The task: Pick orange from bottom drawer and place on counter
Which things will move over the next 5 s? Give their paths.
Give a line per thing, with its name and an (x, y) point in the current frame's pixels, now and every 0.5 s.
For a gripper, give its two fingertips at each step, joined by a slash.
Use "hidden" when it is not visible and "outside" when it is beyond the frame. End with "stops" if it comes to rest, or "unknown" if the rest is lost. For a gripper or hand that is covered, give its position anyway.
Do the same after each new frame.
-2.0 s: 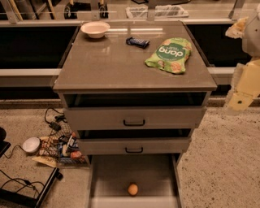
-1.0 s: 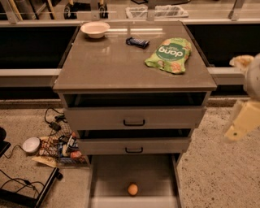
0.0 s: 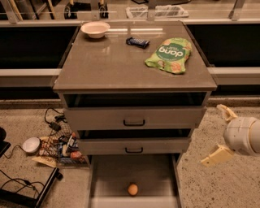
robot gripper with yellow fingers: (201, 162)/(218, 106) (195, 165)/(212, 110) (184, 173)/(195, 124) (173, 182)/(184, 136) (162, 190)/(173, 149) (159, 191)/(168, 151) (149, 196)/(154, 157) (143, 201)/(147, 164) (137, 206)/(140, 171) (132, 206)/(135, 177) (127, 206)/(130, 182)

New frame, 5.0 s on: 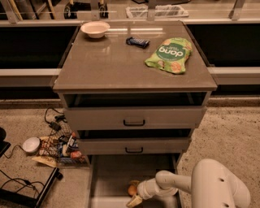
orange: (132, 190) (131, 194) (130, 195) (129, 191) (129, 186) (129, 159) (129, 132) (131, 105) (131, 80) (115, 71) (107, 67)
robot gripper with yellow fingers: (127, 206)/(130, 182) (124, 202)/(125, 189) (123, 202)/(124, 191) (122, 197)/(122, 187) (121, 193)/(121, 182) (121, 166)/(120, 155) (120, 139)/(119, 128) (120, 112)/(121, 101) (118, 85)/(121, 75) (100, 75)/(107, 65) (92, 69)/(100, 61)

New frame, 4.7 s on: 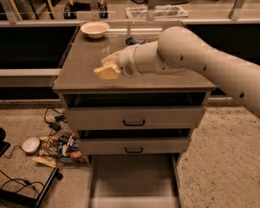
orange: (109, 68) (106, 66) (101, 65) (95, 64) (89, 63) (89, 63) (88, 63) (85, 62) (82, 60) (81, 60) (82, 62)
robot gripper with yellow fingers: (94, 71)/(102, 62) (91, 68)/(100, 60) (87, 66)/(95, 59) (81, 64)/(90, 57) (76, 63)/(85, 56) (75, 63)/(85, 56) (75, 63)/(84, 56) (69, 71)/(93, 52) (64, 74)/(99, 47) (68, 67)/(102, 40) (81, 53)/(113, 26)

